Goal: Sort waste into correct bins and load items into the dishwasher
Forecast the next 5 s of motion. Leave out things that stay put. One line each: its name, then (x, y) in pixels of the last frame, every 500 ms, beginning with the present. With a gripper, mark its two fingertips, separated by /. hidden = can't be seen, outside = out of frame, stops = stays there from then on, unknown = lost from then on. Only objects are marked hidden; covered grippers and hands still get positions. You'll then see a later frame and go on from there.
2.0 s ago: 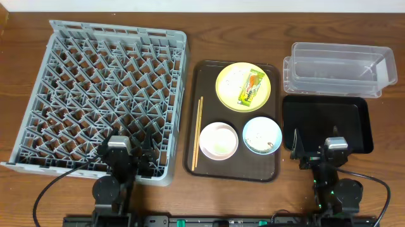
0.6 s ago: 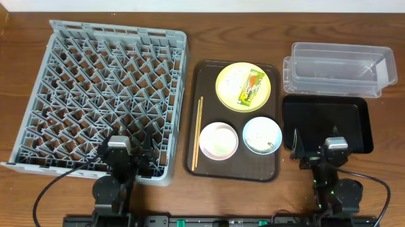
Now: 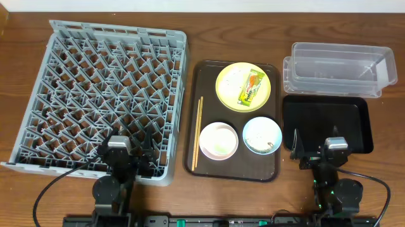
crumpled white napkin: (234, 81) (234, 81) (234, 81) (234, 81) (234, 81) (234, 81) hidden (315, 70) stops
left gripper: (114, 129)/(149, 129) (114, 129)/(149, 129) (112, 134)/(149, 134) (109, 142)/(148, 142) stops
right gripper: (296, 129)/(335, 127) (296, 129)/(335, 127) (288, 119)/(322, 117) (277, 91)/(303, 92) (240, 74)/(263, 74) (220, 85)/(243, 79) (245, 81)/(264, 80) (297, 67)/(318, 77) (261, 72)/(288, 79) (236, 88)/(261, 90) (240, 93)/(252, 93)

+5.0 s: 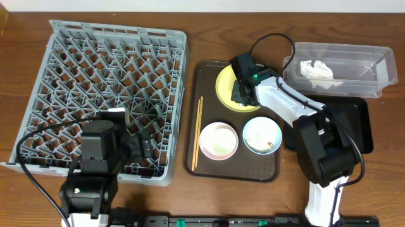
light blue bowl: (262, 136) (262, 136) (262, 136) (262, 136) (262, 136) (264, 131) (266, 123) (278, 117) (297, 112) (310, 110) (332, 111)
leftover rice: (261, 136) (261, 136) (261, 136) hidden hidden hidden hidden hidden hidden (309, 126) (314, 124)
right gripper: (240, 93)/(252, 93) (272, 71)/(280, 73) (313, 58)/(335, 78) (285, 96)/(303, 104) (257, 134)/(271, 130) (248, 143)/(259, 136) (253, 133)/(260, 129) (271, 120)/(276, 117) (297, 104)/(302, 101) (316, 103)/(320, 99) (341, 105)/(345, 101)

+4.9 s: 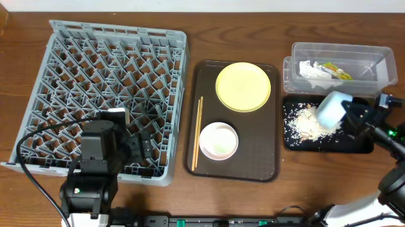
light blue bowl: (333, 110) (330, 115) (297, 100) (261, 87) (239, 83) (241, 86) stops
white cup: (220, 141) (220, 141) (220, 141) (220, 141) (220, 141) (220, 141) (221, 141) (226, 131) (237, 94) (228, 95) (219, 95)
left gripper: (109, 144)/(148, 144) (109, 144)/(148, 144) (109, 144)/(148, 144) (109, 144)/(148, 144) (109, 144)/(148, 144) (109, 144)/(148, 144) (109, 144)/(148, 144) (115, 139)/(152, 140) (145, 119)/(173, 123) (175, 110)/(192, 114) (205, 100)/(211, 105)
right gripper: (342, 105)/(346, 101) (340, 107)/(344, 103) (295, 99)/(300, 101) (253, 95)/(258, 96) (231, 100)/(238, 95) (230, 116)/(242, 110) (228, 135)/(241, 142) (234, 123)/(242, 131) (248, 89)/(253, 94) (240, 88)/(244, 93) (231, 87)/(235, 92)

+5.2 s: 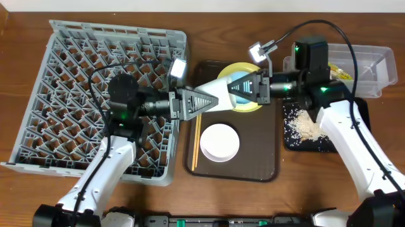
white cup: (216, 95) (213, 95) (209, 94) (206, 94) (165, 90) (130, 115) hidden (119, 139) hidden (119, 139) (119, 139)
left gripper: (217, 96)/(219, 102) (215, 95)/(217, 100) (212, 94)/(214, 99) (210, 93)/(212, 98) (167, 88)/(173, 95) (120, 111)/(136, 127) (109, 126)/(128, 138) (110, 124)/(131, 137) (139, 120)/(168, 126) (196, 131)/(224, 148) (219, 146)/(235, 159)
right gripper: (228, 86)/(231, 91) (228, 90)/(232, 95) (227, 94)/(234, 98) (227, 97)/(235, 101) (248, 103)/(255, 106) (267, 110)/(280, 114) (271, 111)/(285, 115) (267, 113)/(285, 116) (281, 113)/(305, 116) (293, 112)/(323, 116) (296, 112)/(326, 115)

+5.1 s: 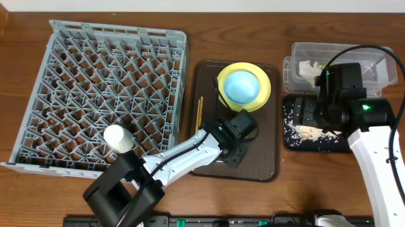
pale pink bowl: hidden hidden hidden (154, 80) (130, 82) (125, 89) (121, 96) stops
left gripper: (221, 149)/(235, 160) (218, 132)/(228, 141) (214, 115)/(220, 121) (159, 74)/(165, 79) (128, 70)/(132, 74) (125, 71)/(129, 82) (121, 73)/(126, 90) (174, 79)/(189, 95) (230, 89)/(256, 104) (236, 98)/(250, 110) (239, 101)/(247, 107)
right gripper: (296, 112)/(326, 115) (296, 112)/(326, 115) (296, 112)/(326, 115) (296, 112)/(326, 115) (296, 112)/(326, 115) (296, 112)/(327, 116) (297, 112)/(328, 117) (308, 113)/(337, 120) (318, 114)/(347, 125) stops

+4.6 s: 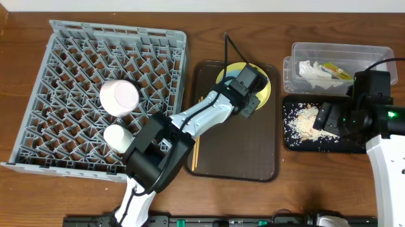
light blue bowl: (241, 87) (238, 86) (193, 71) (155, 61) (151, 73) (146, 84) stops
left gripper: (237, 100)/(248, 110) (239, 101)/(246, 106) (195, 72)/(200, 77) (157, 50)/(160, 56) (145, 57)/(145, 66) (133, 64)/(130, 76) (150, 85)/(155, 94) (173, 109)/(191, 115) (196, 132)/(227, 135) (196, 134)/(226, 137) (196, 136)/(225, 138)

